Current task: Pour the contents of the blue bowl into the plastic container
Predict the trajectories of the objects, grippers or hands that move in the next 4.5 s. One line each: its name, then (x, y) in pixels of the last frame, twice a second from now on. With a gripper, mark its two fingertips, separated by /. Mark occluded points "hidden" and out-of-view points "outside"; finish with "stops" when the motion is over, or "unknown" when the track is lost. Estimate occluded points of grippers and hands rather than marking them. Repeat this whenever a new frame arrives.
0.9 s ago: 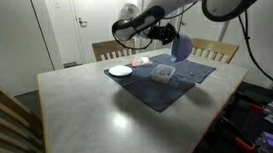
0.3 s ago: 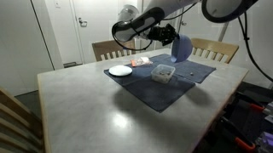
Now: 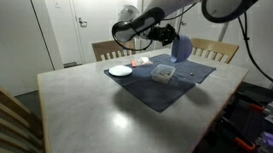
blue bowl: (181, 48) (175, 50) (174, 50) (168, 46) (163, 44) (161, 46) (159, 47) (163, 51) (162, 55) (164, 56)
small food piece: (192, 74) (192, 74) (192, 74) (192, 74) (192, 74) (192, 74) (192, 74) (192, 74) (187, 73) (186, 72)
gripper: (182, 37)/(182, 38) (177, 40)/(177, 40) (177, 40)/(177, 41) (171, 37)/(171, 38) (171, 37)/(170, 38) (164, 42)/(164, 42) (166, 42)/(166, 43) (174, 46)/(173, 47) (172, 54)/(171, 54) (175, 56)/(172, 56)

